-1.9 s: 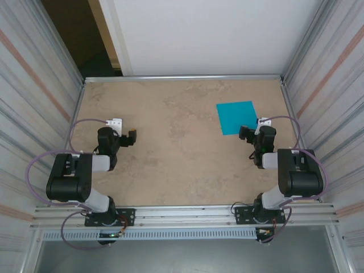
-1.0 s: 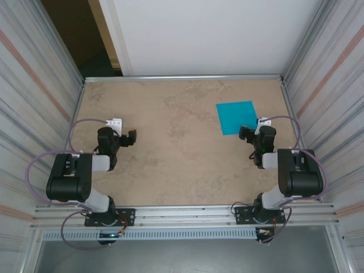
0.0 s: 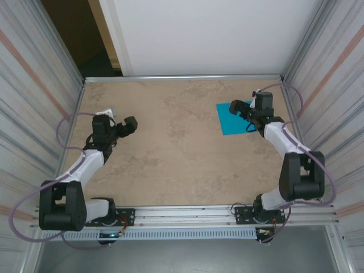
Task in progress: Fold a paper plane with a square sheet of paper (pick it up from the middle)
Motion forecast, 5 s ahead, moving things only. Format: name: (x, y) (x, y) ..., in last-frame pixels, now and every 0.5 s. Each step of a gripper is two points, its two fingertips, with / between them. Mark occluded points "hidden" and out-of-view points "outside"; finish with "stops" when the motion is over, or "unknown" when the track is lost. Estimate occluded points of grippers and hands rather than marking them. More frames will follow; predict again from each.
turquoise paper sheet: (238, 118) (238, 118) (236, 119) (225, 126) (211, 137) (203, 144) (198, 148) (194, 151) (193, 151) (191, 149) (189, 148)
robot's left gripper: (117, 126)/(134, 120) (134, 129)/(147, 123) (144, 129)/(157, 123) (155, 132)/(166, 125) (167, 140)/(176, 133) (184, 145)/(193, 140) (180, 148)/(189, 144) (179, 148)/(186, 145) (179, 149)/(186, 146) (180, 149)/(186, 146) (180, 148)/(188, 142)
robot's right gripper: (234, 106)/(250, 113) (231, 107)/(245, 117) (231, 111)/(243, 121) (211, 125)/(224, 134) (204, 129)/(215, 140) (208, 130)/(219, 137) (203, 139)/(213, 146) (202, 140)/(210, 146) (202, 145)/(209, 149) (198, 144)/(206, 148) (193, 143)/(199, 146)

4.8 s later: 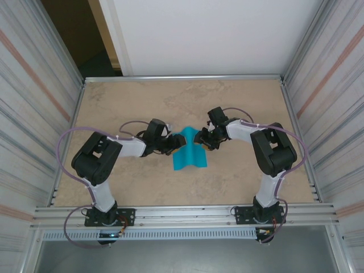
turquoise paper sheet: (189, 148) (187, 148) (186, 145) (186, 133) (187, 121) (186, 120) (194, 120) (205, 122) (207, 132) (192, 144) (182, 141)
robot's left gripper: (179, 148)/(186, 144) (180, 148)/(188, 143) (180, 150)/(186, 147) (177, 135)/(180, 134) (180, 120)/(181, 118) (179, 119)/(180, 118) (178, 120)/(179, 118) (164, 127)/(170, 120) (149, 137)/(158, 128) (149, 144)/(158, 135) (159, 152)/(167, 145)
robot's right gripper: (195, 143)/(201, 147) (191, 142)/(196, 146) (189, 143)/(194, 146) (205, 127)/(212, 134) (196, 118)/(203, 125) (193, 116)/(196, 120) (195, 118)/(196, 118) (203, 121)/(203, 121) (210, 120)/(210, 120) (179, 135)/(179, 135) (182, 137)/(182, 137)

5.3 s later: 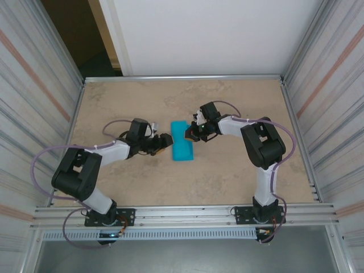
robot's left gripper: (165, 148)/(174, 143) (172, 143)/(179, 140) (172, 145)/(177, 143) (172, 145)/(177, 143) (172, 146)/(177, 144) stops
robot's right gripper: (184, 138)/(184, 138) (186, 140)/(186, 140) (185, 138)/(189, 140) (194, 132)/(199, 135) (194, 135)/(199, 139) (196, 136)/(201, 139) (194, 134)/(199, 137) (192, 134)/(197, 137) (191, 135)/(197, 138) (189, 135)/(195, 138) (185, 138)/(189, 140)

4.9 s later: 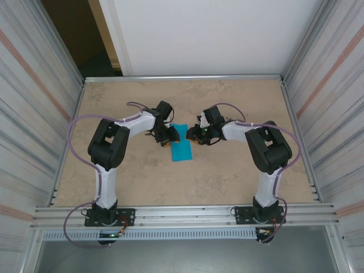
robot's left gripper: (171, 148)/(177, 146) (171, 148)/(177, 146) (171, 148)/(177, 146) (172, 145)/(179, 143) (163, 132)/(170, 130) (180, 140)/(181, 140) (181, 141)/(181, 141) (175, 142)/(176, 142) (158, 141)/(158, 141) (180, 142)/(180, 142) (165, 135)/(165, 135)
robot's right gripper: (186, 138)/(190, 140) (183, 140)/(186, 141) (183, 142)/(186, 143) (184, 143)/(185, 143) (183, 143)/(183, 143) (183, 143)/(183, 143) (183, 143)/(183, 143) (183, 143)/(183, 143) (184, 143)/(184, 143) (186, 143)/(186, 143) (189, 142)/(189, 142)

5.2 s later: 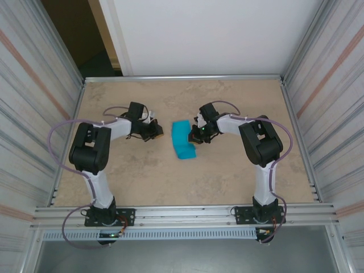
robot's left gripper: (164, 134)/(164, 134) (183, 138)/(183, 138) (166, 130)/(166, 130) (182, 134)/(182, 134) (170, 126)/(170, 126) (170, 124)/(170, 124) (175, 125)/(175, 125) (165, 120)/(165, 120) (181, 143)/(181, 143) (173, 148)/(173, 148) (181, 146)/(181, 146)

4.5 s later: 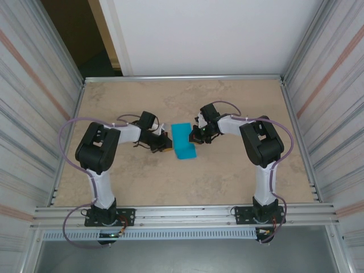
robot's left gripper: (173, 148)/(173, 148) (181, 146)/(181, 146) (174, 157)/(174, 157) (184, 153)/(184, 153) (177, 161)/(177, 161) (173, 148)/(176, 147) (180, 141)/(183, 140) (177, 145)/(181, 143) stops
robot's right gripper: (191, 143)/(191, 143) (191, 143)/(191, 143) (191, 143)/(191, 143) (190, 143)/(190, 143) (190, 143)/(190, 143) (188, 139)/(193, 141) (198, 144)/(206, 148) (193, 148)/(200, 152) (190, 153)/(195, 156) stops

